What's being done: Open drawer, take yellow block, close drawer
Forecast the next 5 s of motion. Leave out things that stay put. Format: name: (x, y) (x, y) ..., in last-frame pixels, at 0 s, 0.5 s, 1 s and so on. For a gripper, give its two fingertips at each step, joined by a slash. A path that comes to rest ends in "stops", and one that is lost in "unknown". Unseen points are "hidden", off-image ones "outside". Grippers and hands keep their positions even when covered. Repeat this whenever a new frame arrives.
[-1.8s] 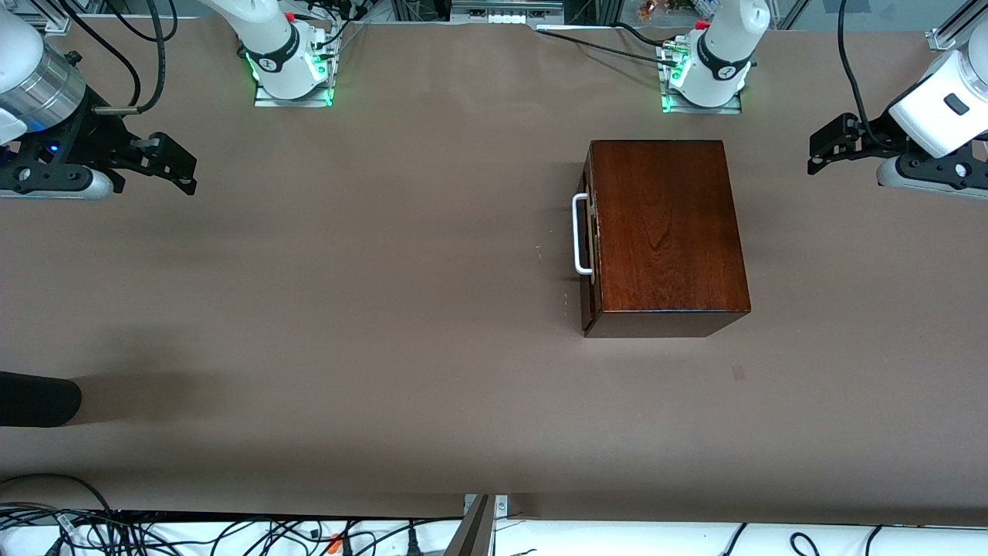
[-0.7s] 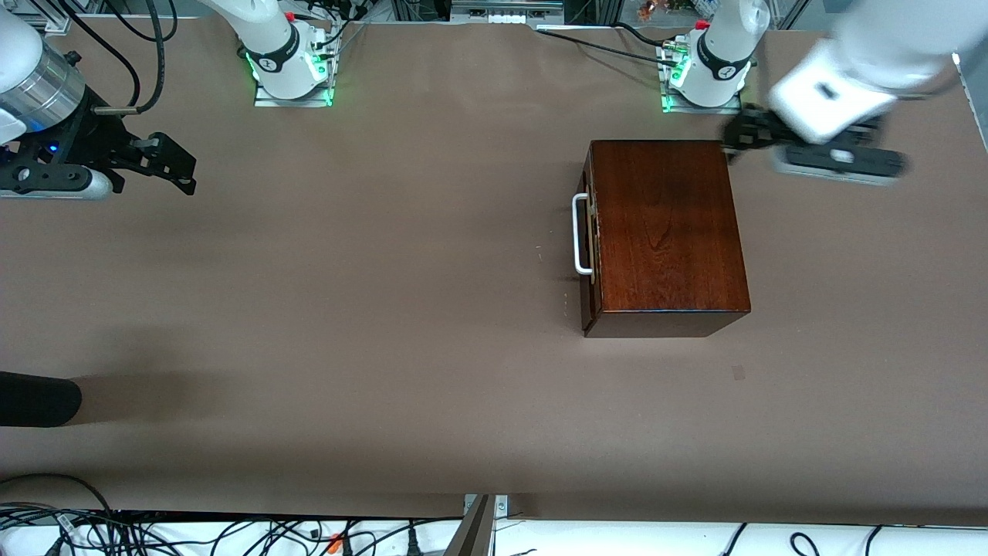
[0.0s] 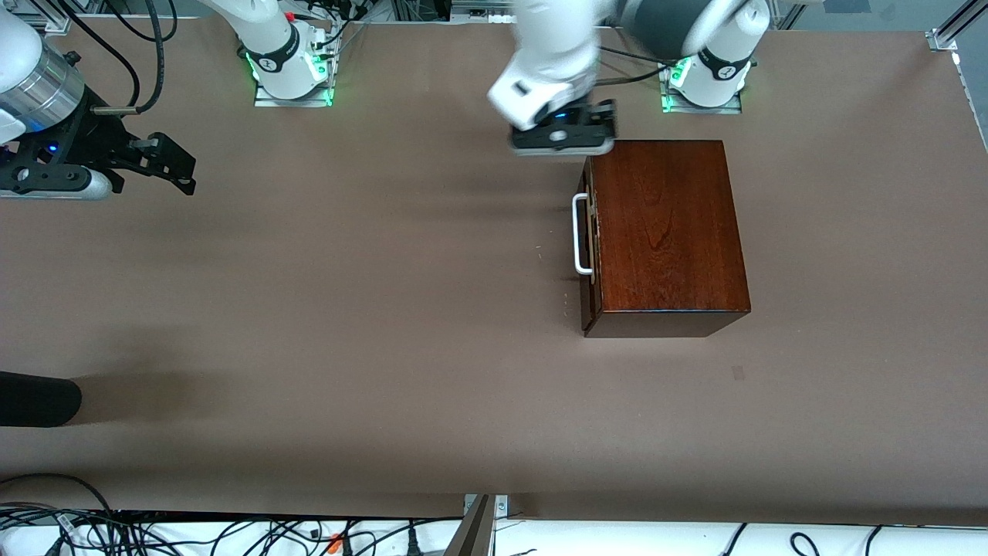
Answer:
wooden drawer with white handle: (648, 238) (648, 238) (648, 238) (648, 238) (648, 238) (648, 238) (648, 238) (645, 238) (636, 238) (629, 238) (622, 238)
robot's left gripper: (537, 148)/(592, 147) (520, 201)/(566, 198) (523, 225)/(566, 225) (536, 231)/(578, 232) (539, 235)/(581, 237) (538, 235)/(579, 235) (538, 236)/(579, 235) (533, 237)/(574, 235) (524, 236)/(565, 234) (517, 233)/(558, 231) (508, 233)/(549, 231)

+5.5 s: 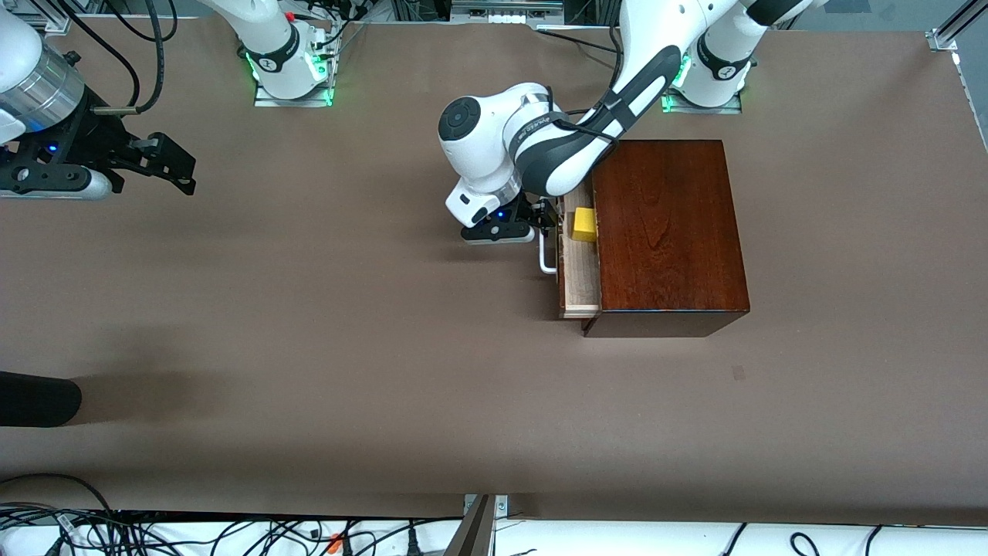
wooden drawer with white handle: (616, 238) (603, 238) (593, 238) (586, 238) stops
yellow block: (587, 224) (573, 224) (563, 224) (555, 224) stops
robot's left gripper: (502, 234)/(543, 231) (490, 233)/(532, 230) (479, 232)/(520, 229) (470, 231)/(512, 229) (449, 214)/(495, 212) (542, 201)/(601, 201) (699, 172)/(763, 177) (780, 181)/(844, 187) (818, 172)/(883, 180) (808, 181)/(871, 188) (805, 183)/(868, 190)

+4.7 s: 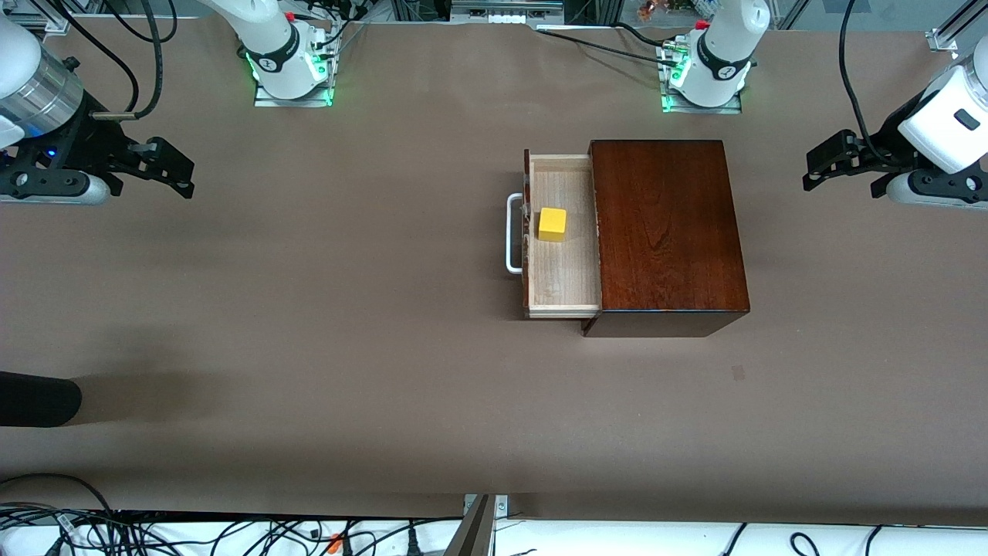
robot's right gripper: (125, 191)/(189, 194) (144, 191)/(209, 191) (200, 176)/(262, 170) (284, 198)/(341, 193) (406, 214)/(458, 216) (484, 205)/(532, 216) (516, 203)/(562, 215) (524, 199)/(573, 205) (531, 203)/(580, 194) (534, 212)/(578, 190) (540, 218)/(575, 187)

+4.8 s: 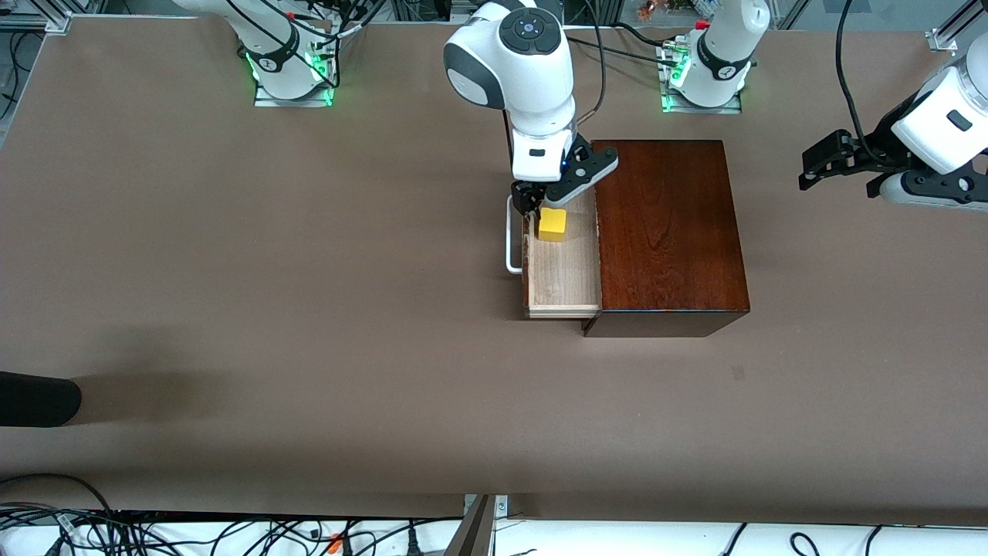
yellow block: (551, 224) (551, 224) (551, 224) (551, 224) (551, 224) (551, 224) (553, 221) (553, 202) (486, 229) (352, 256) (243, 269)
robot's right gripper: (537, 217)/(576, 189) (542, 223)/(569, 188) (544, 230)/(564, 195) (546, 233)/(563, 199) (548, 236)/(565, 203) (549, 237)/(561, 210) (551, 235)/(560, 215) (552, 211)/(564, 189) (471, 239)/(494, 217) (305, 292)/(337, 275) (216, 273)/(249, 262)

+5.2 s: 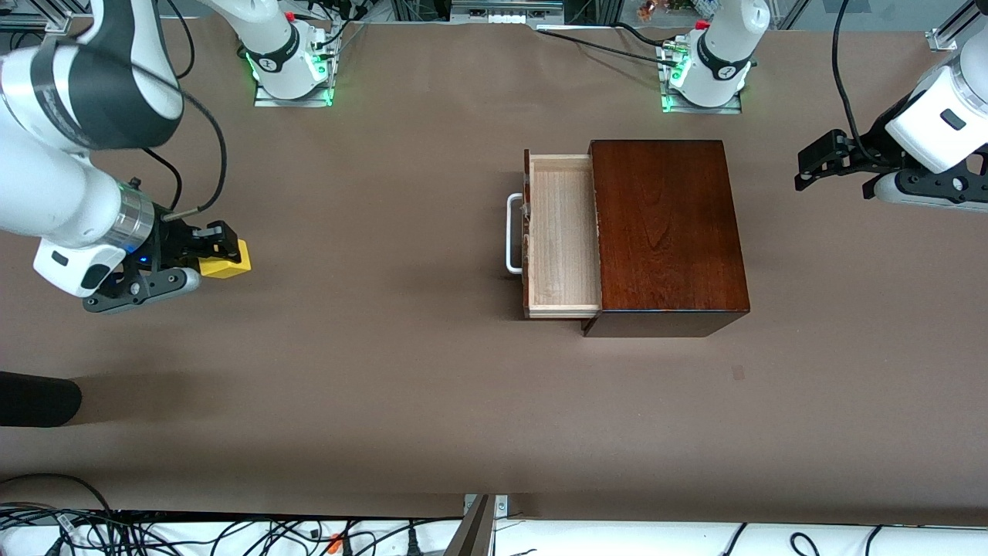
yellow block: (227, 258) (246, 259) (264, 256) (274, 252) (281, 254) stops
robot's left gripper: (799, 184)/(862, 191) (798, 184)/(862, 191) (798, 184)/(861, 191) (797, 184)/(860, 191) (712, 163)/(773, 182) (563, 151)/(609, 188) (478, 172)/(499, 213) (485, 197)/(479, 239) (504, 199)/(499, 241) (516, 196)/(511, 238) (524, 198)/(521, 240)
robot's right gripper: (205, 267)/(236, 259) (230, 266)/(256, 263) (248, 261)/(272, 259) (258, 255)/(281, 254) (265, 260)/(288, 259) (261, 263)/(295, 262) (230, 267)/(274, 265) (161, 230)/(213, 229) (94, 176)/(155, 174) (81, 174)/(144, 172) (83, 179)/(148, 178)

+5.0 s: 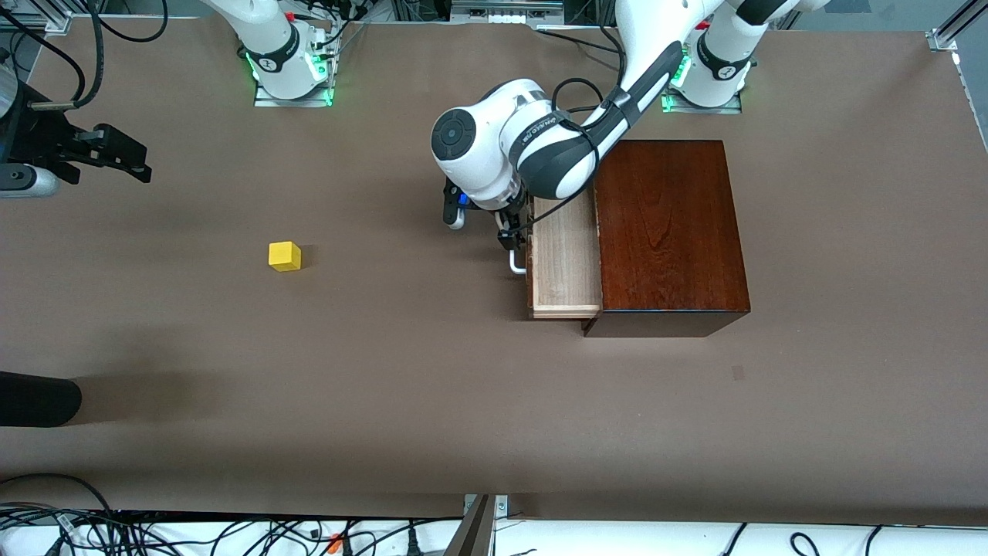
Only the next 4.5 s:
wooden drawer with white handle: (587, 238) (613, 238) (647, 238) stops
robot's left gripper: (524, 198)/(521, 240) (544, 205)/(546, 247) (578, 216)/(584, 259) (585, 218)/(591, 261) (586, 218)/(592, 261) (547, 212)/(559, 254) (570, 187)/(616, 219) (683, 153)/(749, 175) (764, 164)/(832, 178) (796, 174)/(861, 181)

